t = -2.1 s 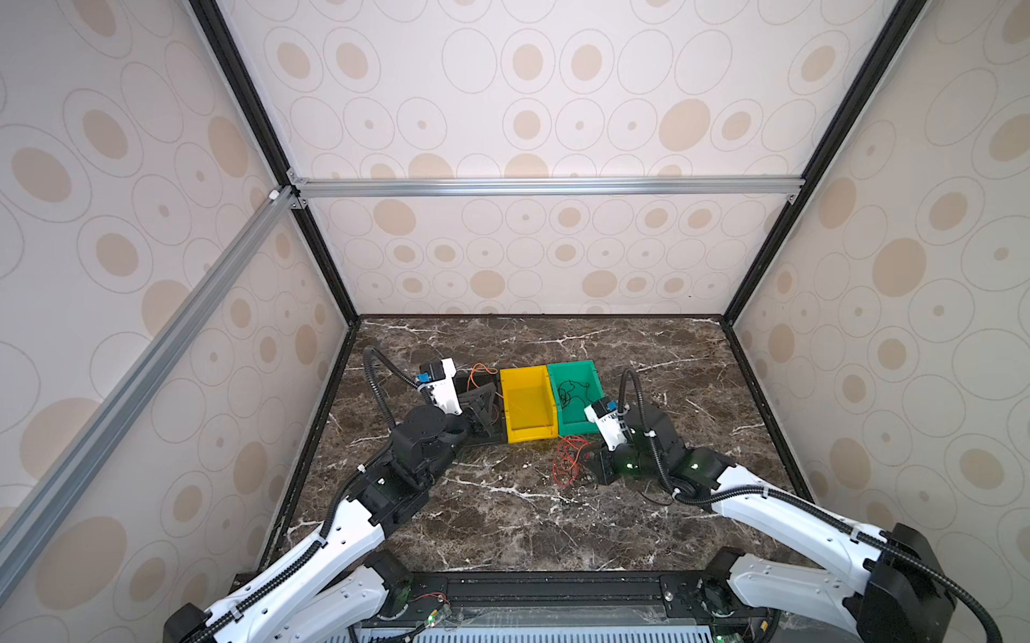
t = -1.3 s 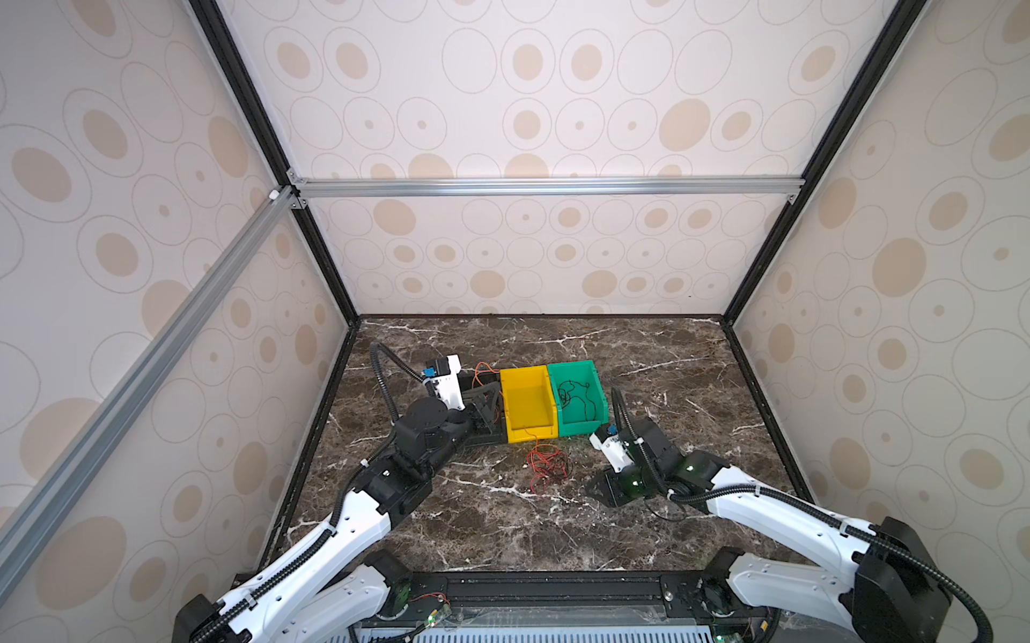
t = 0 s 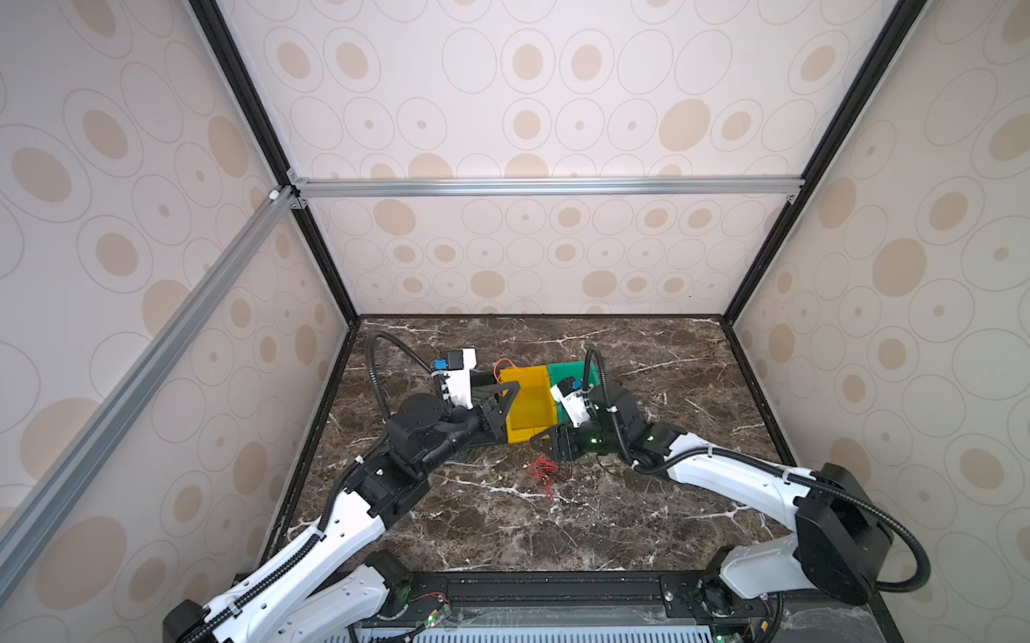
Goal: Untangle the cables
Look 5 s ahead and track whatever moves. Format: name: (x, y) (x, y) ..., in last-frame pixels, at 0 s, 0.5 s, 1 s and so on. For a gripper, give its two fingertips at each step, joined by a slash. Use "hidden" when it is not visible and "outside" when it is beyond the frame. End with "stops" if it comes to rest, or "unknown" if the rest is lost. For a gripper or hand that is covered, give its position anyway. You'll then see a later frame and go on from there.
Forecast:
orange cable: (515, 405) (500, 383) (488, 371) (488, 360) (503, 371) (503, 386) (502, 399) (500, 402) (495, 413) (492, 452) (496, 462)
long red cable: (542, 471) (528, 463) (536, 468) (552, 476) (535, 480) (527, 486) (524, 487) (521, 488) (520, 490) (530, 489) (529, 489)
short red cable: (544, 477) (528, 471) (534, 476) (552, 484) (534, 487) (525, 489) stops
robot's left gripper: (517, 385)/(518, 385) (506, 373)/(508, 373) (481, 354)/(483, 354) (489, 341)/(491, 341) (505, 346)/(507, 346) (507, 350)/(508, 350) (505, 355)/(506, 355) (501, 358)/(503, 358) (487, 379)/(489, 379) (462, 450)/(464, 449) (454, 468)/(474, 458)
robot's right gripper: (531, 442)/(549, 433) (524, 450)/(535, 443) (554, 476)/(556, 475) (570, 490)/(580, 482) (541, 458)/(559, 444) (515, 466)/(523, 460) (512, 467)/(521, 458) (508, 479)/(520, 464) (510, 472)/(511, 471) stops

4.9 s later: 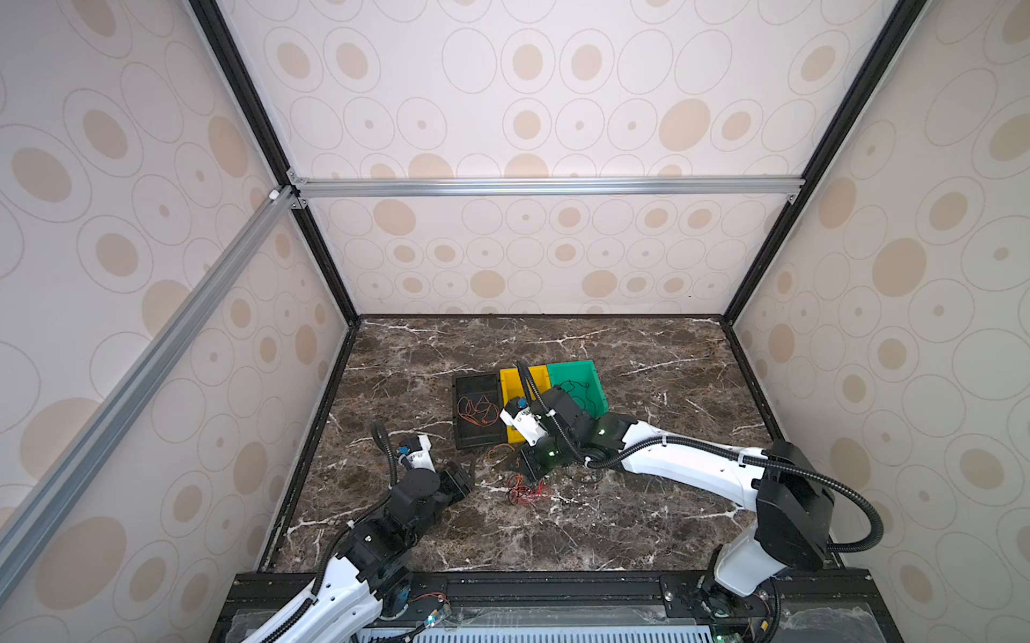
orange cable: (496, 461) (496, 463) (499, 461) (501, 460) (502, 460) (503, 458) (505, 453) (529, 441) (563, 408) (561, 375) (523, 341)
robot's left gripper: (454, 468)/(473, 458) (479, 460)/(496, 456) (502, 477)/(516, 478) (500, 483)/(510, 484) (504, 482)/(512, 483) (503, 476)/(519, 481) (510, 484)/(516, 486) (509, 481)/(510, 481) (502, 492)/(503, 492) (494, 498)/(503, 497) (477, 495)/(494, 492)
robot's right gripper: (508, 467)/(509, 466) (504, 462)/(505, 461) (501, 459)/(502, 459) (500, 454)/(501, 454) (504, 444)/(505, 444) (504, 445)/(505, 445) (504, 441)/(505, 441) (543, 419)/(544, 419) (580, 381)/(582, 380) (578, 345)/(579, 345) (535, 316)/(536, 316)

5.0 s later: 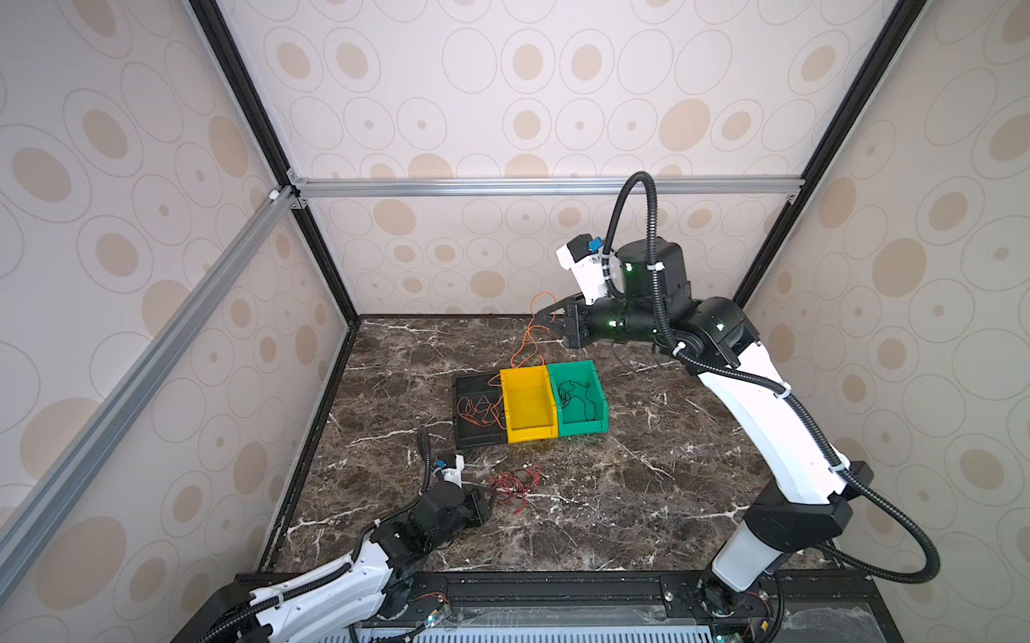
orange cable: (525, 341) (494, 346) (482, 344) (475, 365) (470, 378) (474, 394) (478, 406) stops
robot's right gripper: (538, 317)/(540, 317) (493, 320)/(494, 319) (486, 307)/(487, 307) (474, 337)/(474, 337) (462, 345)/(463, 345) (467, 364)/(468, 364) (476, 387)/(477, 387) (471, 404)/(480, 403) (471, 397)/(491, 392) (519, 420)/(537, 414) (532, 469)/(551, 465)

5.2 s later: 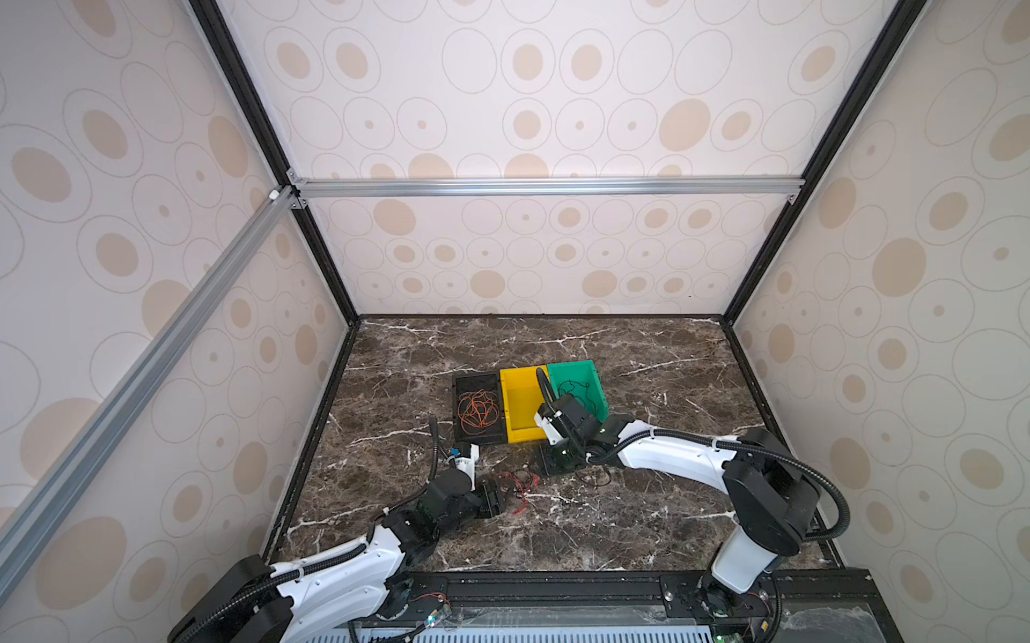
long red cable: (521, 485) (523, 484) (529, 460) (547, 434) (582, 409) (597, 401) (577, 411) (565, 413) (565, 415) (575, 415) (626, 390)
short red cable: (509, 487) (512, 487) (513, 475) (509, 468) (499, 470) (491, 473) stops
robot's left gripper: (490, 486)/(513, 484) (492, 479)/(518, 479) (504, 481)/(512, 481) (508, 479)/(509, 479) (490, 485)/(492, 485) (492, 483)/(503, 481) (527, 451)/(548, 460) (542, 440)/(566, 454) (557, 437)/(562, 440) (541, 445)/(543, 446) (514, 466)/(515, 466)
robot's right gripper: (529, 469)/(544, 466) (531, 470)/(533, 470) (534, 450)/(535, 450) (564, 427)/(566, 427) (607, 391)/(608, 390) (613, 386)/(614, 386) (587, 400)/(589, 400) (568, 404)/(569, 404) (565, 405)/(566, 404) (612, 391)/(613, 390) (663, 383)/(665, 383)

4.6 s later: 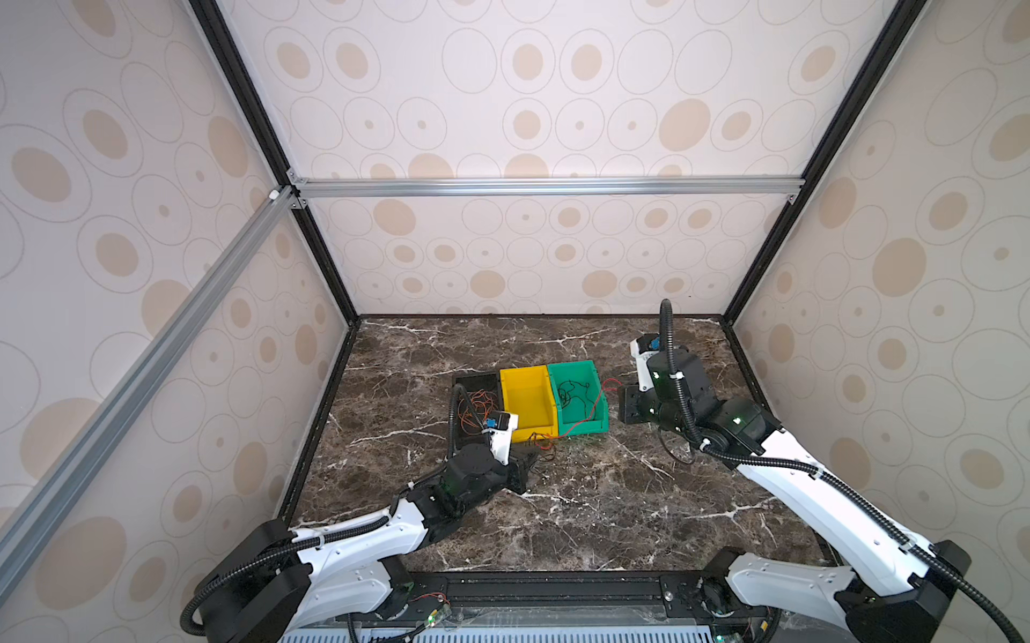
long red cable: (579, 415) (637, 384) (587, 383) (544, 388) (526, 399) (527, 410) (527, 416) (526, 420) (526, 420) (526, 418) (525, 410)
robot's left gripper: (536, 448)/(538, 449) (509, 469)/(510, 469) (502, 477)/(504, 477) (508, 487)/(511, 487) (509, 485)/(511, 485) (509, 485)/(512, 485) (512, 476)/(515, 477) (506, 475)/(509, 475) stops
robot's right gripper: (620, 390)/(622, 390) (663, 383)/(665, 383) (600, 373)/(602, 373) (549, 359)/(550, 359) (537, 379)/(538, 379) (521, 392)/(535, 388) (532, 393)/(550, 389) (528, 441)/(542, 436) (516, 453)/(528, 446) (523, 449)/(524, 448) (508, 398)/(509, 398)

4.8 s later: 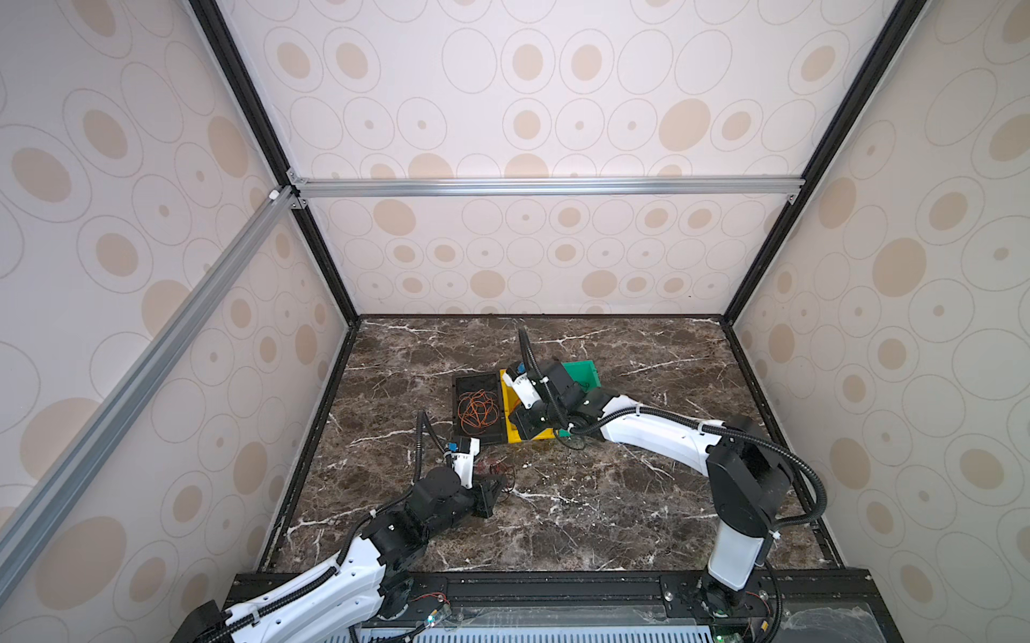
robot's left gripper: (502, 478)/(505, 478) (501, 480)/(504, 480) (501, 481)/(504, 481) (514, 483)/(518, 483) (548, 473)/(557, 475) (511, 456)/(531, 458) (476, 482)/(499, 479) (486, 481)/(489, 481) (478, 479)/(479, 478) (470, 482)/(471, 481) (475, 463)/(496, 462)
robot's right gripper: (510, 418)/(511, 417) (515, 407)/(516, 407) (516, 413)/(530, 408) (536, 409)/(554, 402) (566, 435)/(585, 429) (554, 454)/(574, 448) (522, 485)/(544, 477) (540, 477)/(541, 476) (574, 460)/(575, 460) (618, 443)/(620, 443) (603, 451)/(604, 451)

